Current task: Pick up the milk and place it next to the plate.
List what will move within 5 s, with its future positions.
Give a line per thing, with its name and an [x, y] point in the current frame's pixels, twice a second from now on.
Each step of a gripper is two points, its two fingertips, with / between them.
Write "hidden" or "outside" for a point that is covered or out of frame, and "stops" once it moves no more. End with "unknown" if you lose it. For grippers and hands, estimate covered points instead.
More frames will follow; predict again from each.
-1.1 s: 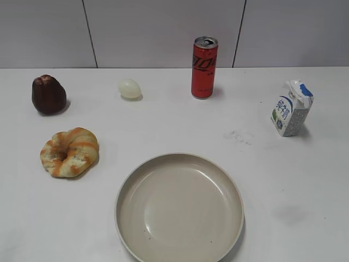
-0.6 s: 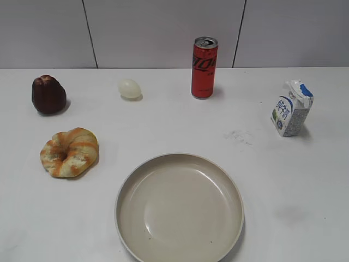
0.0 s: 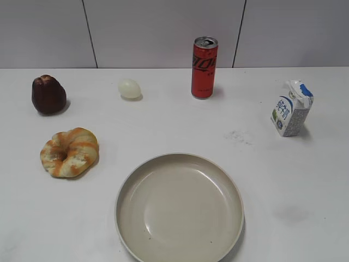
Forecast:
white and blue milk carton: [292, 109] [292, 109] [292, 109] [292, 109] [292, 109] [292, 109] [292, 109] [294, 107] [304, 104] [305, 148] [285, 171]
robot's right gripper: outside outside outside outside outside [301, 57]/[331, 56] [280, 100]/[306, 99] [282, 109]/[298, 108] [295, 87]/[310, 86] [291, 135]/[309, 133] [275, 181]/[294, 182]

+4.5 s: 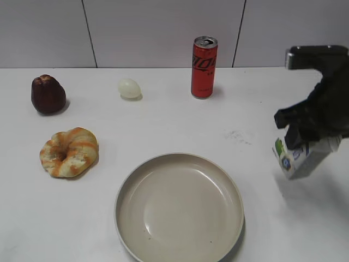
white and blue milk carton: [305, 150] [284, 172] [267, 188] stops
robot's right gripper: [291, 139]/[309, 138] [274, 182]/[294, 183] [258, 183]/[278, 183] [244, 156]/[281, 157] [287, 63]/[319, 66] [333, 69]/outside outside outside outside outside outside

